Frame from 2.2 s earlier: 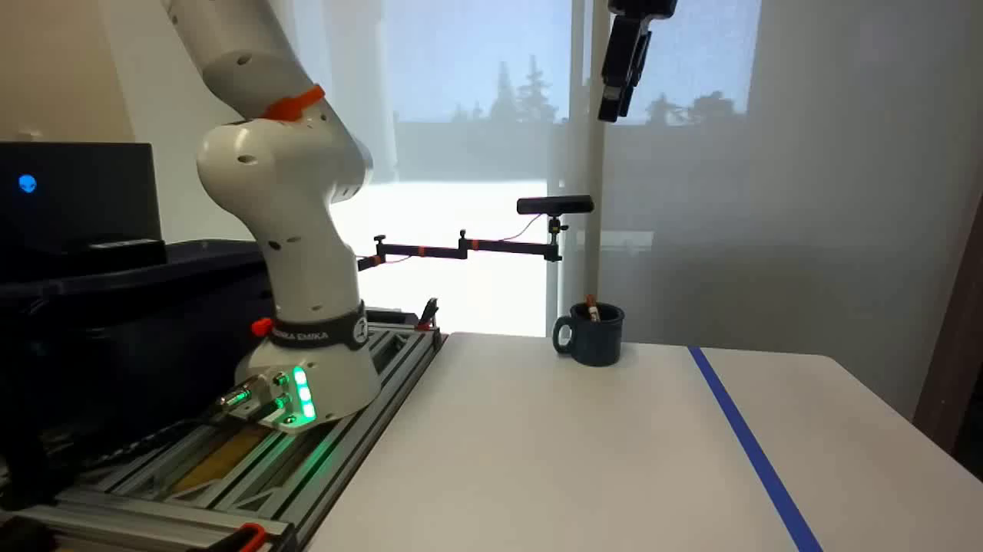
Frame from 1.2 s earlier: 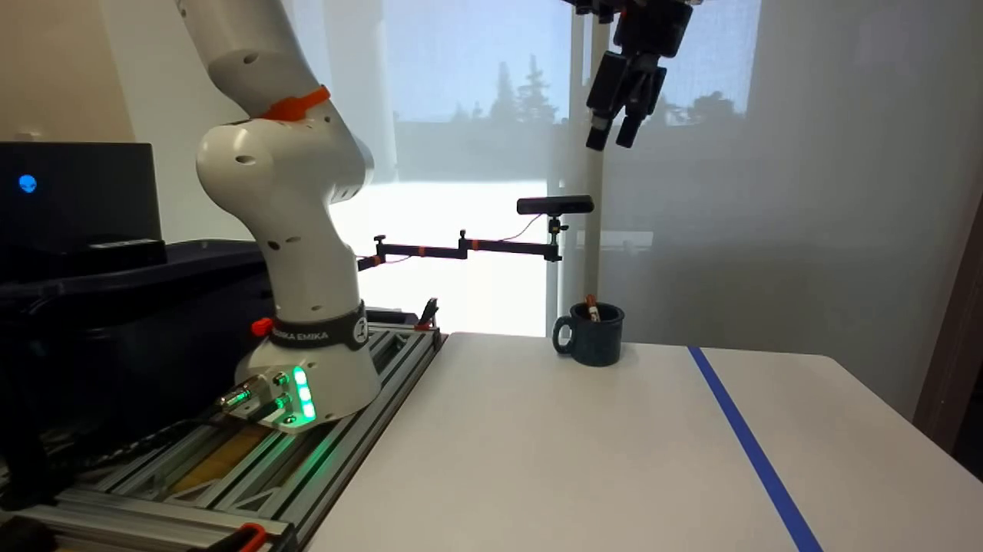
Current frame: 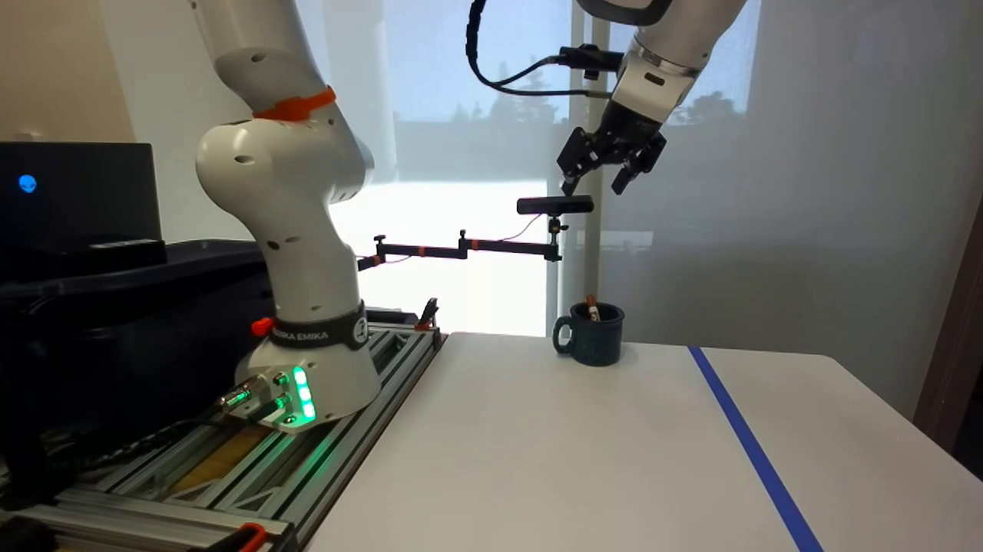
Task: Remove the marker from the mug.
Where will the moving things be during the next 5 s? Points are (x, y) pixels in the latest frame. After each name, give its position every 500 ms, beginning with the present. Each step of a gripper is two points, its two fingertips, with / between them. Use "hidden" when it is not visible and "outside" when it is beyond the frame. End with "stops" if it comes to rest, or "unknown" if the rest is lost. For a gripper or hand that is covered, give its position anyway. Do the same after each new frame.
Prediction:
gripper: (567, 195)/(613, 193) (568, 232)/(614, 231) (570, 248)/(617, 248) (564, 255)/(612, 256) (563, 256)/(610, 256) (569, 265)/(618, 265) (567, 277)/(614, 275) (567, 281)/(615, 280) (562, 285)/(605, 284) (568, 289)/(593, 288) (578, 298)/(602, 296)

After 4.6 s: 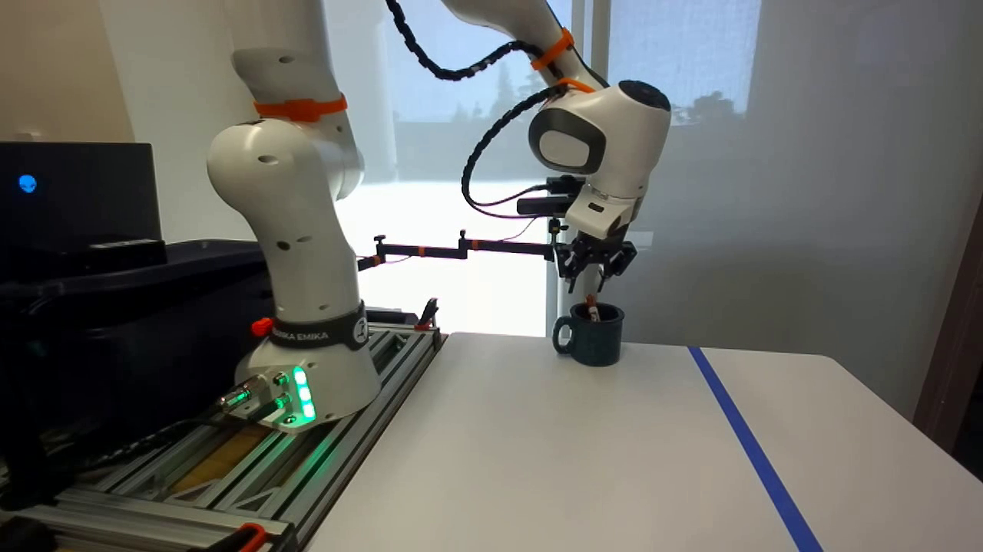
marker with red cap: (596, 320) (596, 320) (596, 320) (596, 320) (596, 320) (596, 320) (595, 320) (593, 316) (591, 305) (600, 285) (615, 295)
gripper: (569, 290)/(595, 289) (579, 299)/(603, 297) (581, 304)/(603, 302) (587, 310)/(601, 308) (585, 317)/(604, 315) (585, 320)/(606, 317) (592, 321)/(601, 320) (584, 312)/(593, 311) (582, 294)/(591, 293) (589, 274)/(598, 273) (607, 283)/(618, 282)

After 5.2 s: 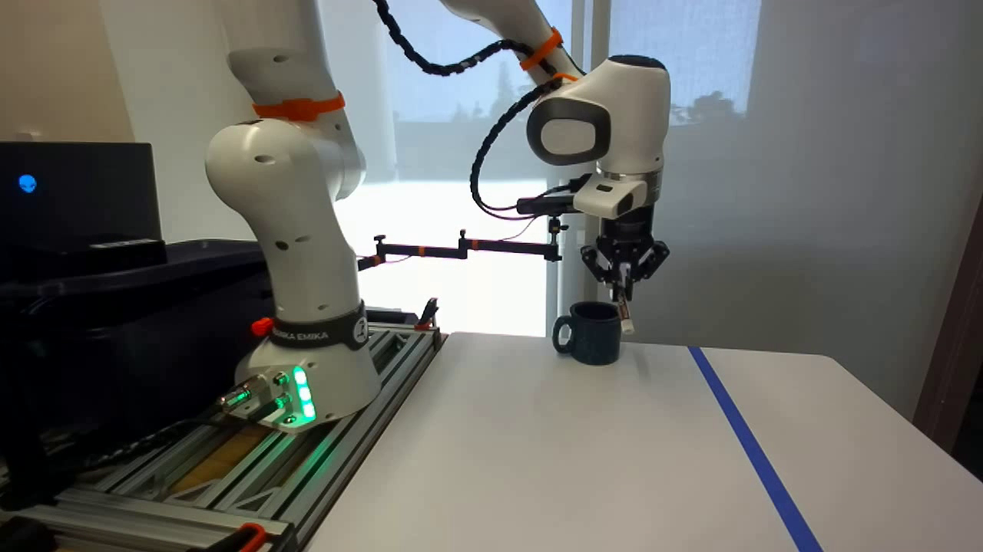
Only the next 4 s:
marker with red cap: (624, 310) (616, 354) (610, 395) (611, 403) (600, 401) (591, 399) (587, 399) stops
gripper: (614, 299)/(625, 298) (608, 342)/(620, 342) (599, 381)/(611, 381) (600, 394)/(611, 393) (595, 392)/(613, 391) (576, 379)/(622, 379) (563, 347)/(613, 350) (558, 320)/(610, 325) (558, 308)/(613, 313)

